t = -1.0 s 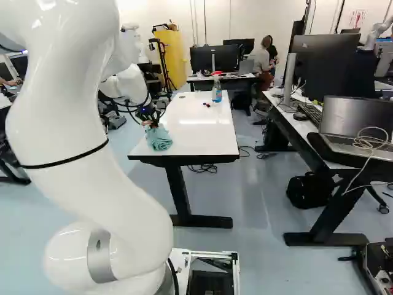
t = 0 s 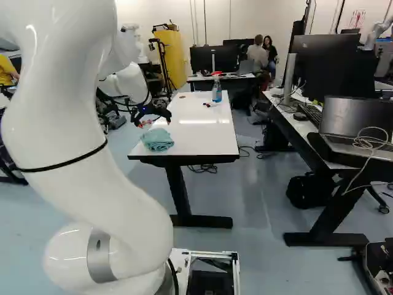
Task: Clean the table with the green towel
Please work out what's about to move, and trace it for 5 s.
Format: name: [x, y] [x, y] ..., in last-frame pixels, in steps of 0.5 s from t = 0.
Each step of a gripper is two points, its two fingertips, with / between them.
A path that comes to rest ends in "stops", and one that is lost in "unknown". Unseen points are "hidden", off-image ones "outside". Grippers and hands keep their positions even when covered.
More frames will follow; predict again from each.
black robot gripper: [140, 127]/[169, 124] [147, 125]/[176, 122] [155, 124]/[185, 123] [164, 125]/[194, 124] [170, 125]/[200, 125] [170, 126]/[200, 125] [170, 128]/[199, 128] [170, 129]/[199, 130] [170, 132]/[198, 133] [168, 135]/[196, 136] [167, 138]/[195, 139]

